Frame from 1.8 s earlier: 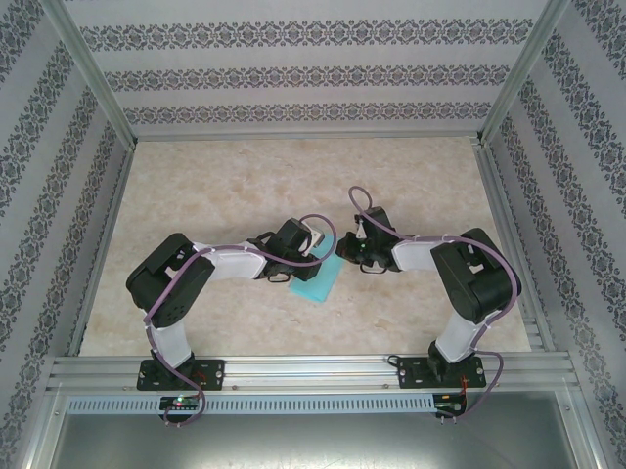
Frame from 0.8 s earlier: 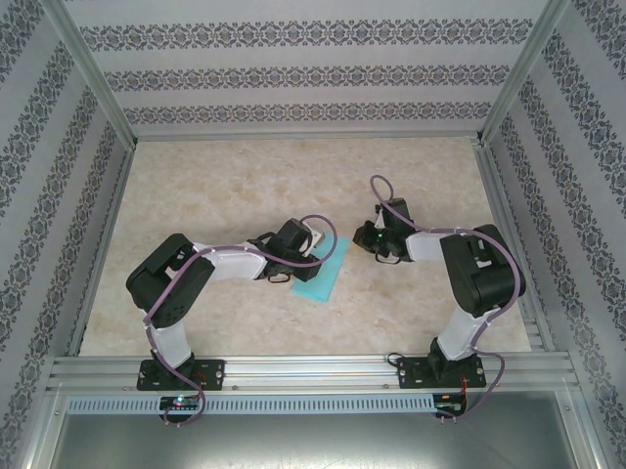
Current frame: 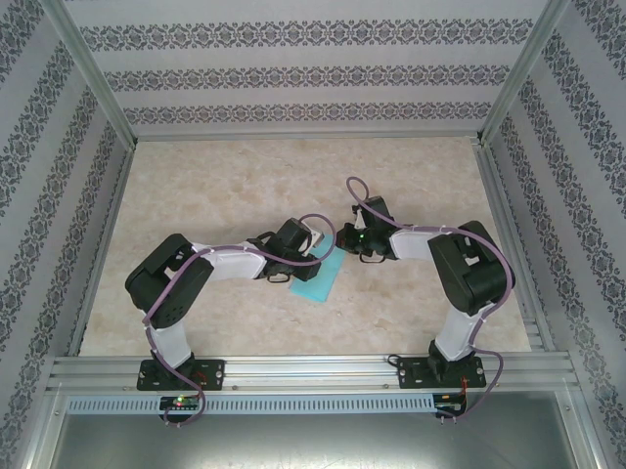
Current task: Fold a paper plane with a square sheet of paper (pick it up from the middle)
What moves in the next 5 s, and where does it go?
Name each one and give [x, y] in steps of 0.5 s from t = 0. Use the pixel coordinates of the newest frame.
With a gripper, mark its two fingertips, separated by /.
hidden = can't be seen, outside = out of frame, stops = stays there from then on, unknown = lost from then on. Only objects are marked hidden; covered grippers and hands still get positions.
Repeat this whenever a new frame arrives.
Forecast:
robot's right gripper: [337, 242]/[337, 242] [344, 237]/[344, 237] [349, 233]/[350, 234] [328, 270]/[329, 271] [328, 282]/[328, 283] [332, 291]/[332, 291] [318, 295]/[319, 296] [321, 307]/[322, 307] [315, 305]/[316, 305] [317, 313]/[318, 313] [330, 305]/[331, 306]

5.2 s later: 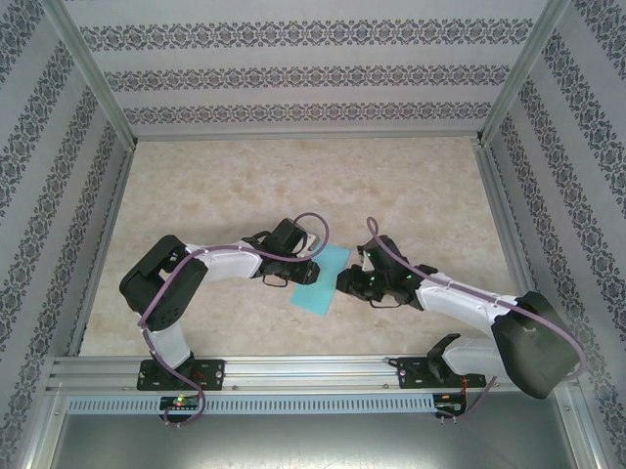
turquoise folded paper: [321, 278] [321, 278] [319, 278] [317, 276] [313, 277] [308, 272] [303, 268] [297, 265] [299, 265] [298, 260] [301, 257]
robot's left gripper: [307, 273]/[315, 276] [307, 273]/[315, 276] [307, 273]/[315, 276] [306, 274]/[314, 277] [303, 273]/[314, 275] [276, 252]/[296, 254] [262, 275]/[284, 273] [267, 281]/[287, 276] [275, 282]/[294, 276] [275, 282]/[295, 275] [278, 275]/[295, 270]
robot's right gripper: [337, 286]/[343, 288] [335, 274]/[345, 279] [332, 274]/[341, 279] [324, 266]/[331, 271] [324, 269]/[326, 270] [308, 256]/[308, 256] [299, 255]/[299, 255] [308, 256]/[308, 256] [311, 256]/[311, 256] [309, 250]/[309, 250] [310, 247]/[310, 247]

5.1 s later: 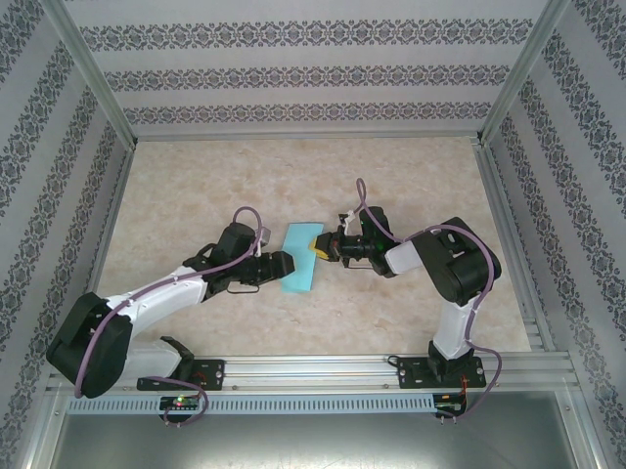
turquoise folded paper: [301, 257] [301, 257] [308, 261] [317, 262] stops
robot's left gripper: [279, 273]/[295, 267] [286, 272]/[286, 272] [290, 276]/[291, 276] [294, 275]/[295, 275] [300, 277]/[300, 277] [308, 272]/[309, 272] [319, 269]/[319, 269] [321, 271]/[322, 271] stops
robot's right gripper: [310, 247]/[310, 247] [310, 247]/[310, 247] [313, 248]/[318, 253] [332, 252]/[345, 256] [336, 256]/[344, 259] stops

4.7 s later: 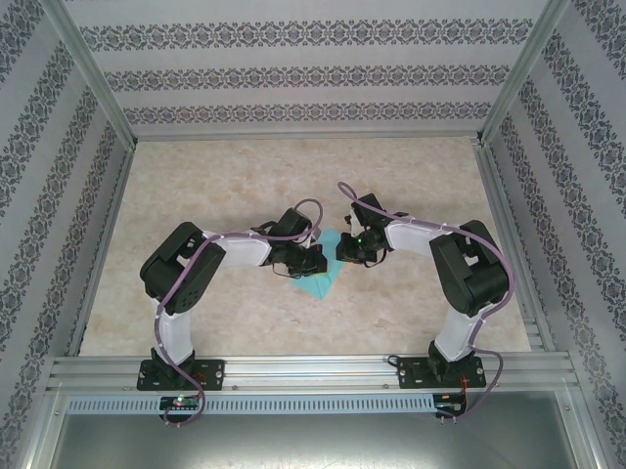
robot's right gripper: [339, 258]/[341, 259] [339, 258]/[341, 259] [340, 259]/[342, 260] [345, 256]/[347, 257] [334, 266]/[335, 266] [333, 271]/[334, 272] [335, 271]/[336, 271] [335, 271]/[336, 271] [335, 271]/[336, 271] [335, 270]/[337, 271] [329, 262]/[335, 264]

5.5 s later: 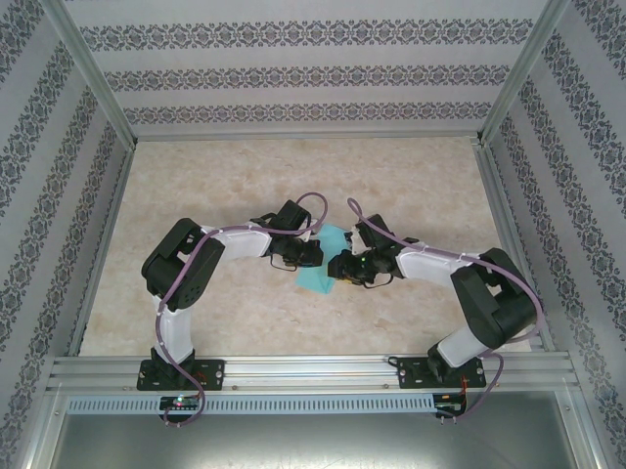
robot's right gripper: [329, 274]/[336, 277] [328, 275]/[329, 276] [332, 277]/[333, 277] [335, 276]/[336, 277] [336, 277]/[336, 277] [335, 277]/[336, 277] [336, 276]/[337, 277] [342, 279]/[348, 280] [326, 279]/[329, 280] [328, 282]/[331, 282] [331, 282]/[333, 282]

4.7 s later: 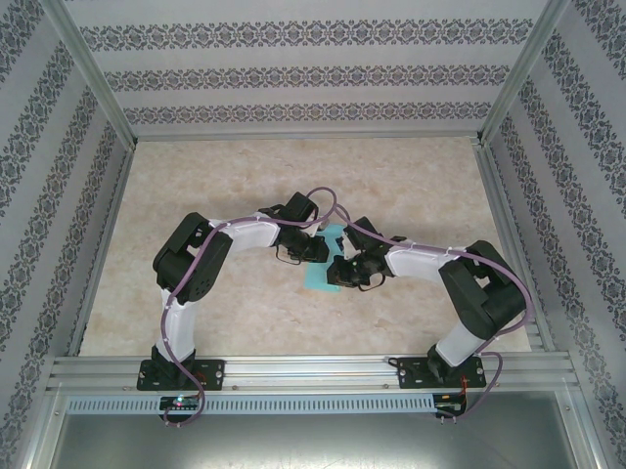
robot's left gripper: [321, 260]/[325, 260] [321, 260]/[325, 260] [322, 259]/[326, 260] [322, 259]/[326, 260] [324, 258]/[328, 259] [327, 268]/[332, 268] [331, 273]/[335, 273] [328, 266]/[332, 266] [321, 258]/[326, 257] stops
robot's right gripper: [329, 281]/[331, 282] [332, 283]/[334, 283] [332, 284]/[334, 284] [333, 285]/[334, 285] [332, 286]/[334, 287] [333, 288]/[334, 288] [333, 289]/[334, 289] [335, 289]/[335, 289] [335, 289]/[336, 289] [340, 293]/[341, 293] [343, 281]/[344, 281]

